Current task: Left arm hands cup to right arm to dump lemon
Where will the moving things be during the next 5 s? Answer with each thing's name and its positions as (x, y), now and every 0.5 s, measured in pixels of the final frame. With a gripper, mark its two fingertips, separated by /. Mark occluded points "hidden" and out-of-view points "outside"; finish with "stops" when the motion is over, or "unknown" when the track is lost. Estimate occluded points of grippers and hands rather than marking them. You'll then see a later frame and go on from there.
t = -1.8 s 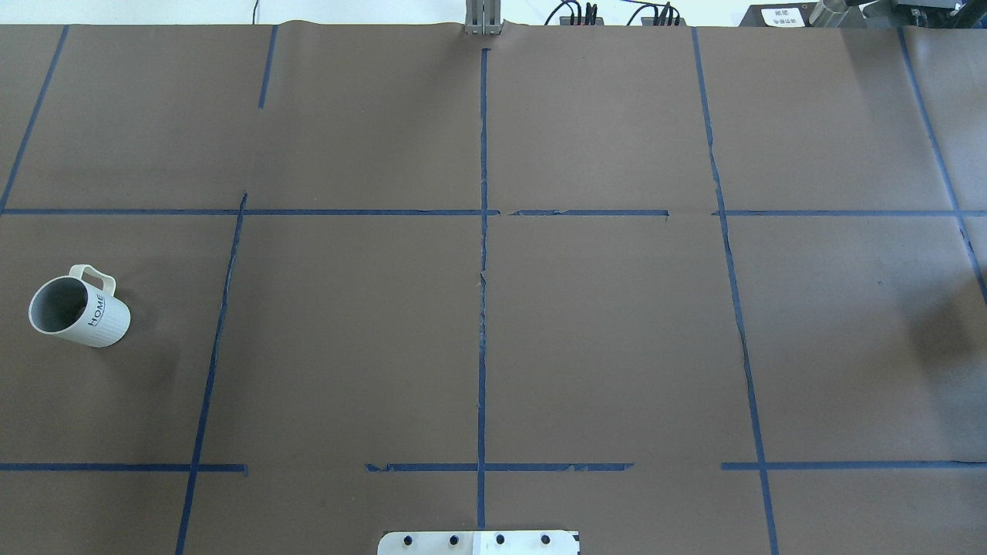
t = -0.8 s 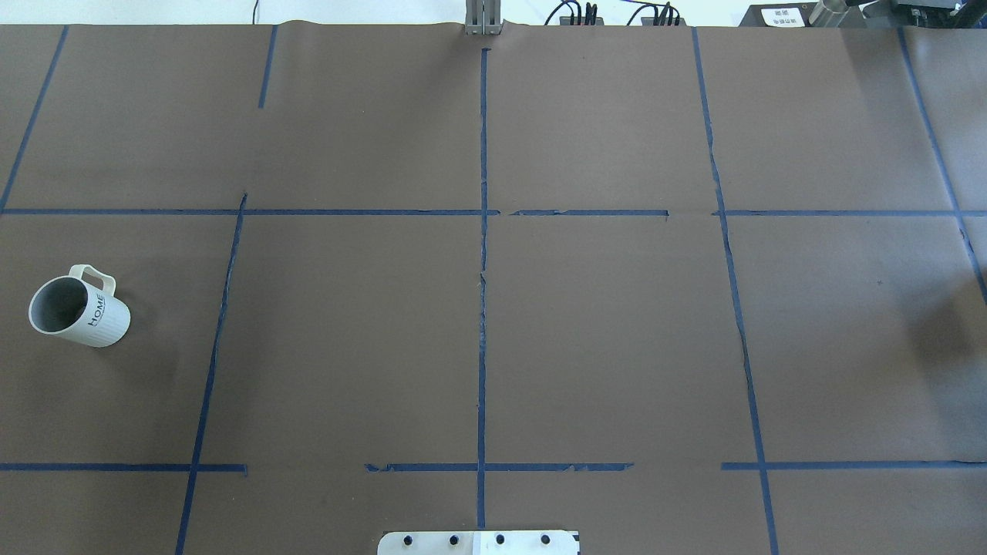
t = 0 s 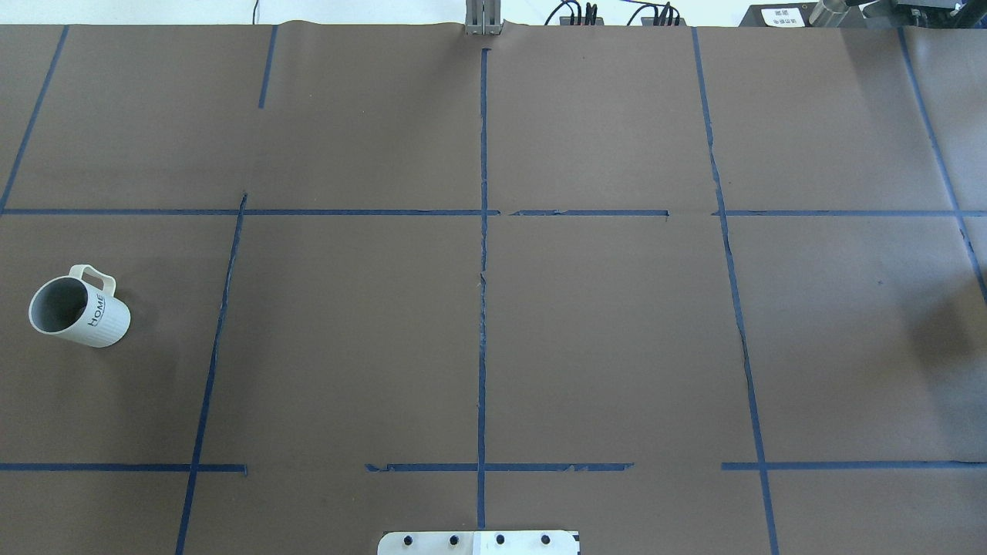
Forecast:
white mug: (80, 308) (80, 308) (80, 308) (80, 308) (87, 307) (103, 296) (149, 260) (223, 225) (297, 191) (364, 162) (393, 165)
lemon: hidden hidden hidden hidden hidden hidden hidden hidden hidden (361, 156) (390, 159)
robot's left gripper: outside outside/(10, 256) outside/(48, 281) (7, 299)/(62, 302) (40, 305)/(55, 306) (61, 301)/(63, 302) (110, 249)/(113, 249) (215, 206)/(218, 204) (291, 186)/(293, 185) (339, 173)/(341, 171) (377, 178)/(379, 176)
robot's right gripper: outside outside outside outside outside outside outside (915, 166)/(951, 129) (807, 163)/(841, 120) (685, 201)/(716, 157) (530, 226)/(569, 176)

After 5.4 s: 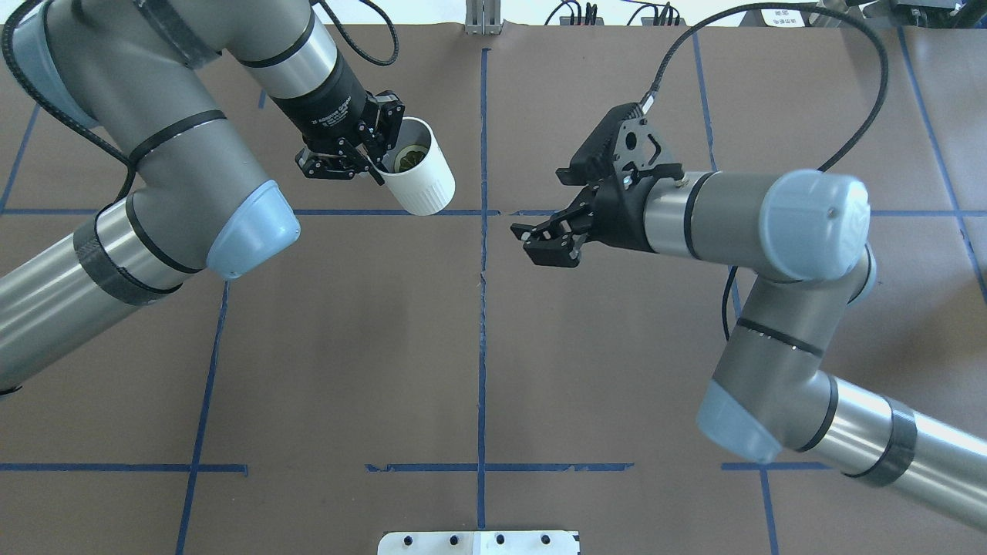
white mug: (415, 166) (448, 197) (464, 218) (477, 223) (487, 225) (491, 225) (495, 225) (521, 217) (630, 180) (788, 178) (906, 208)
lemon: (412, 160) (444, 191) (461, 212) (474, 220) (487, 226) (493, 227) (499, 228) (525, 219) (632, 182) hidden hidden
robot's left gripper: (393, 184)/(396, 182) (411, 206)/(414, 205) (433, 236)/(436, 234) (446, 245)/(449, 243) (456, 246)/(458, 244) (455, 256)/(466, 248) (388, 225)/(451, 172) (315, 223)/(380, 183) (250, 243)/(317, 232) (193, 243)/(262, 249) (190, 256)/(260, 259)
robot's right gripper: (475, 248)/(520, 195) (466, 258)/(511, 205) (464, 260)/(510, 207) (464, 262)/(510, 209) (464, 263)/(510, 210) (468, 261)/(509, 213) (474, 263)/(515, 216) (492, 258)/(533, 212) (605, 201)/(653, 170) (746, 201)/(796, 183) (885, 225)/(930, 208)

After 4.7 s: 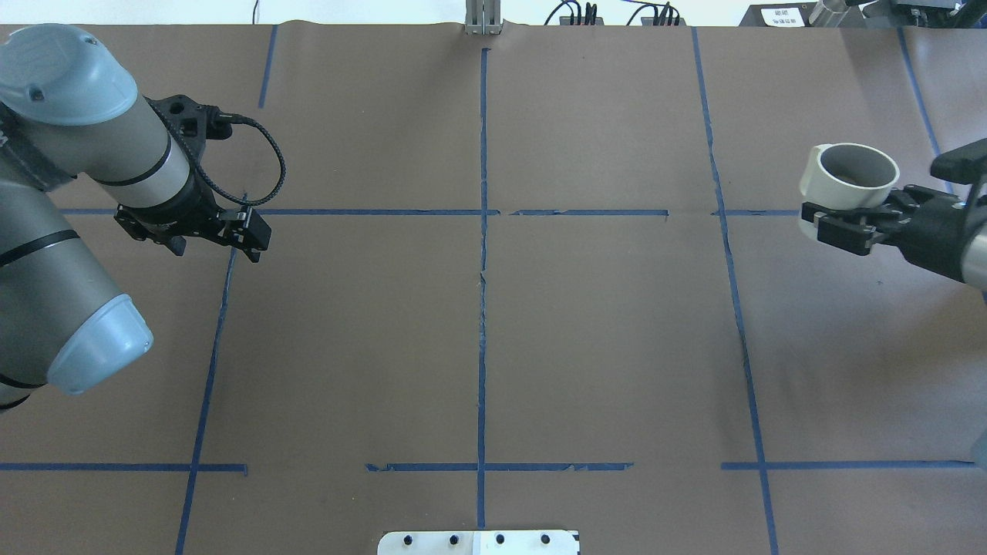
white mug: (847, 187) (944, 221) hidden hidden hidden hidden hidden hidden hidden hidden hidden
robot's left gripper: (186, 249)/(255, 255) (201, 265)/(271, 263) (219, 273)/(288, 269) (223, 277)/(291, 273) stops
robot's right gripper: (806, 207)/(855, 190) (929, 239)/(972, 222) outside outside outside outside outside outside outside outside outside

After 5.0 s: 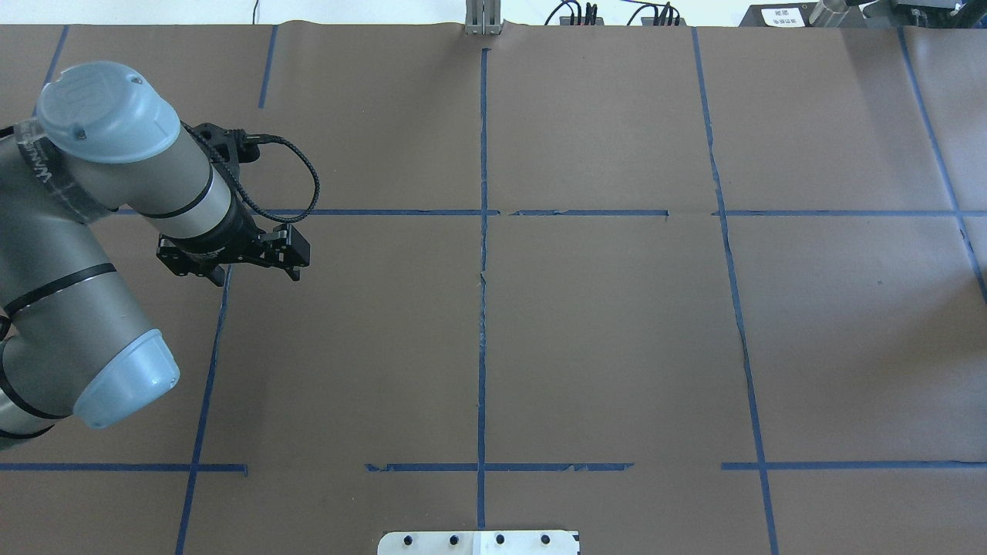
white mug: hidden hidden hidden hidden hidden hidden hidden hidden (975, 197) (856, 183) (690, 163)
robot's left gripper: (225, 278)/(294, 274) (226, 279)/(294, 274) (225, 279)/(294, 274) (225, 279)/(294, 274) (225, 279)/(294, 274) (226, 279)/(294, 275) (225, 280)/(294, 275) (226, 280)/(295, 276) (231, 279)/(299, 274) (250, 272)/(319, 267) (276, 274)/(347, 264)
robot's right gripper: outside outside outside outside outside outside outside outside (945, 206)/outside (806, 175)/(847, 148) (650, 187)/(688, 154)

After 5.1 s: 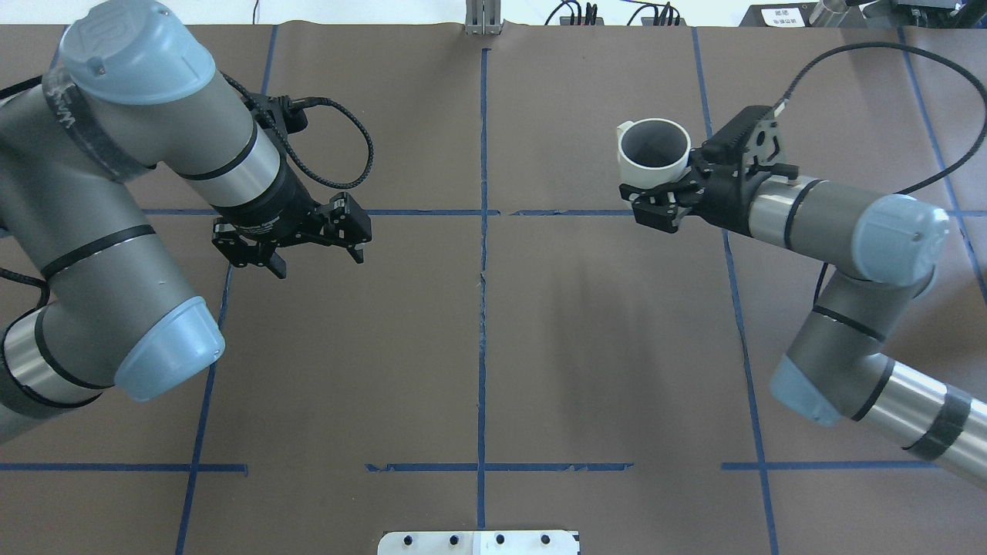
white mug: (654, 159) (535, 194) (490, 222) (477, 231) stops
robot's left gripper: (287, 271)/(357, 258) (330, 248)/(398, 219) (357, 222)/(422, 186) (376, 216)/(441, 180) (402, 226)/(466, 192) (409, 246)/(473, 214) (422, 249)/(467, 226) (426, 249)/(467, 229) (434, 250)/(462, 237) stops
robot's right gripper: (621, 190)/(660, 157) (507, 223)/(551, 189) (468, 251)/(513, 215) (456, 261)/(501, 225) stops

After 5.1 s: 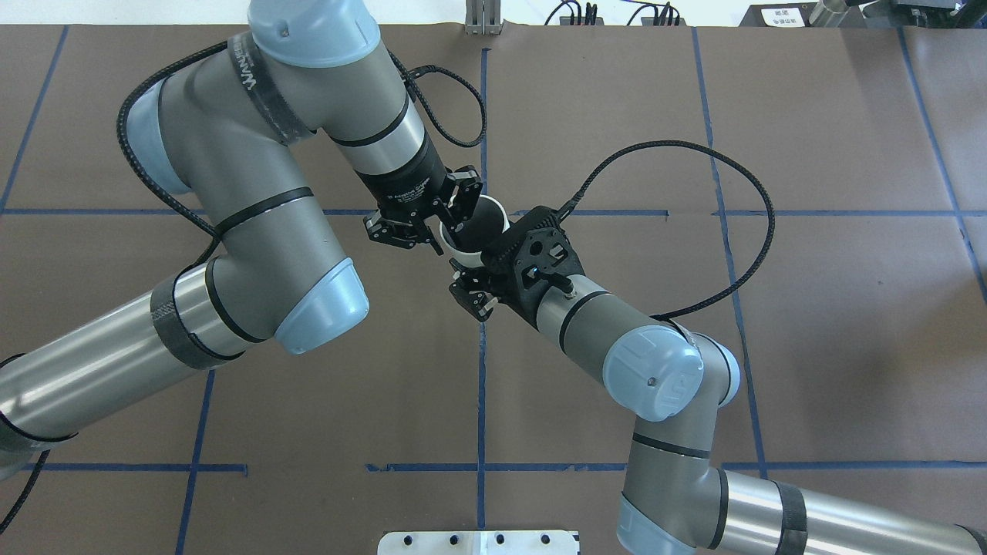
white mug: (475, 234) (476, 235) (476, 236) (477, 237) (478, 237) (475, 236) (469, 234) (458, 223) (361, 212) (245, 203) (172, 213)
robot's left gripper: (440, 249)/(456, 241) (448, 249)/(450, 248) (448, 250)/(451, 248) (450, 249)/(452, 248) (450, 249)/(452, 248) (445, 248)/(448, 246) (438, 244)/(440, 242) (419, 217)/(422, 216) (332, 190)/(334, 189) (206, 186)/(209, 186) (118, 209)/(122, 209)
robot's right gripper: (455, 262)/(500, 226) (454, 265)/(504, 225) (456, 266)/(506, 226) (452, 269)/(503, 228) (451, 271)/(501, 230) (450, 270)/(501, 230) (450, 272)/(500, 231) (450, 272)/(500, 232) (454, 270)/(503, 230) (465, 258)/(516, 219) (497, 235)/(549, 201)

